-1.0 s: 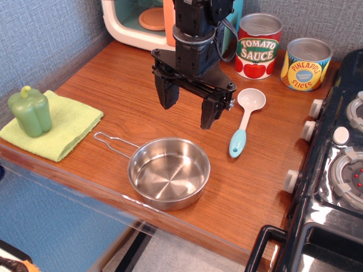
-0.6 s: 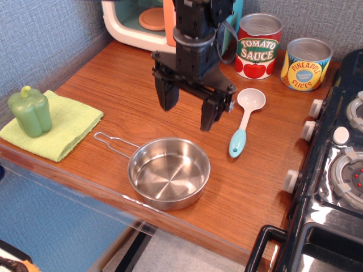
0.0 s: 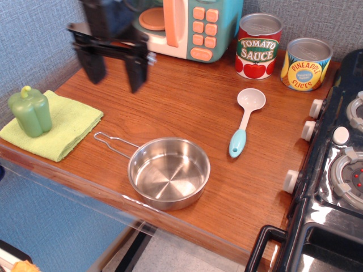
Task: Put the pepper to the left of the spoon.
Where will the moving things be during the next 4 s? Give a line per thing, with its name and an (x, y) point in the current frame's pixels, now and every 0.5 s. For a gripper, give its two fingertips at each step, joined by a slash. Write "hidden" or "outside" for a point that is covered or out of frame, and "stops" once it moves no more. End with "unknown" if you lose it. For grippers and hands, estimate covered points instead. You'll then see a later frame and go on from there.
green bell pepper: (31, 112) (31, 112) (31, 112) (32, 113) (51, 107) (104, 86) (170, 77) (175, 88) (181, 98)
black robot gripper: (96, 82)/(135, 91) (35, 72)/(75, 81) (19, 87)/(57, 95) (19, 94)/(41, 100) (31, 88)/(42, 91) (76, 67)/(84, 71) (148, 56)/(158, 61) (159, 65)/(171, 73) (170, 74)/(185, 86)

